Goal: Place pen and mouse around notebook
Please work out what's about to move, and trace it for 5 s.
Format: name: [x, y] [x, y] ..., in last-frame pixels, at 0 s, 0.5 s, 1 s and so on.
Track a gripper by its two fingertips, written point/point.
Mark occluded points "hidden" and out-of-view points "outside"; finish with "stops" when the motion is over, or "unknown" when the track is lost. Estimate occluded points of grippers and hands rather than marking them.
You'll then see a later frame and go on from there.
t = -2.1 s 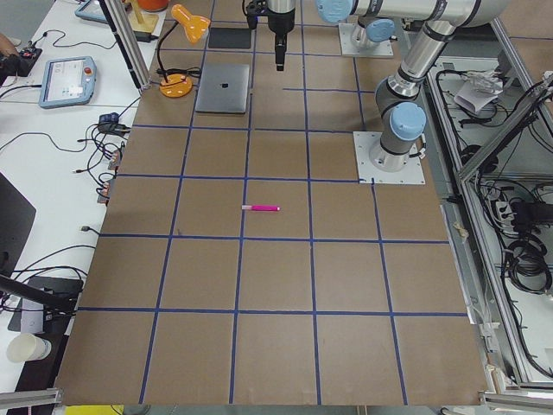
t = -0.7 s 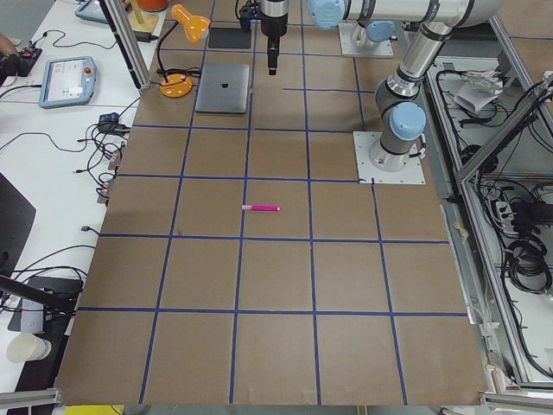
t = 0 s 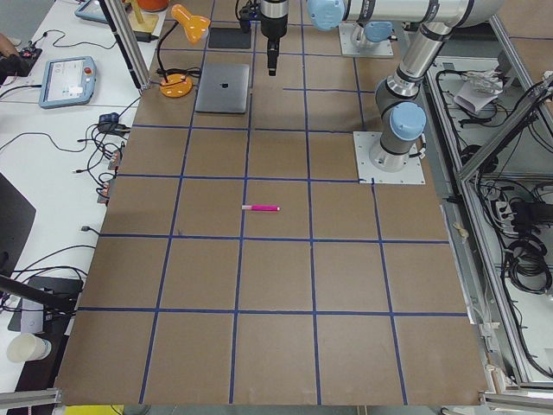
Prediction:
white computer mouse: hidden hidden hidden [274, 10] [274, 9] [274, 9] [274, 8] [267, 2] [256, 11] [243, 25] [232, 37]
robot's left gripper: [272, 76]/[274, 58] [271, 78]/[272, 60] [265, 102]/[262, 82] [255, 147]/[255, 125] [256, 194]/[258, 172] [262, 209]/[264, 187] [262, 215]/[264, 193] [259, 219]/[261, 198] [259, 217]/[261, 201] [260, 212]/[261, 207] [257, 211]/[257, 207]
robot's right gripper: outside outside outside [274, 9]/[275, 1] [274, 14]/[275, 5] [276, 15]/[276, 7] [278, 14]/[278, 8] [273, 6]/outside [251, 15]/[249, 8] [236, 34]/[235, 27] [236, 43]/[235, 36]

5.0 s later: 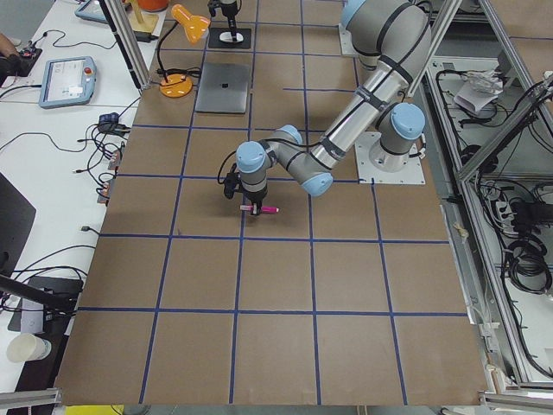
pink pen: [259, 208] [247, 188] [236, 166] [236, 134] [241, 112] [249, 97] [257, 90] [264, 87] [267, 87] stops
robot's left gripper: [258, 211]/[259, 207] [242, 199]/[242, 195] [235, 170]/[234, 166] [236, 135]/[233, 132] [242, 114]/[238, 112] [250, 99]/[246, 98] [261, 91]/[257, 90] [267, 90]/[264, 89] [270, 90]/[267, 90] stops
robot's right gripper: [236, 43]/[235, 36] [236, 42]/[235, 34] [233, 25]/[233, 15] [249, 0]/outside outside outside outside stops

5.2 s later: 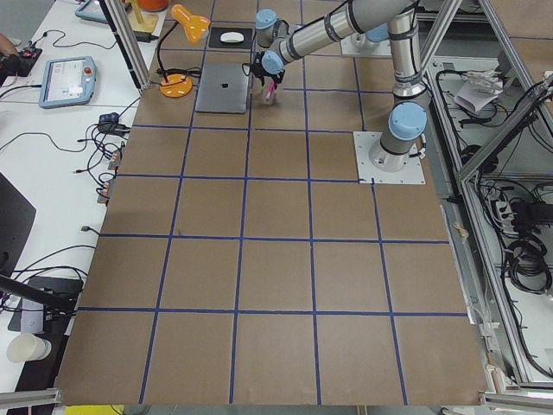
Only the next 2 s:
robot's left gripper: [275, 90]/[264, 87] [264, 95]/[250, 84] [250, 102]/[244, 87] [254, 94]/[250, 78] [260, 82]/[259, 64]

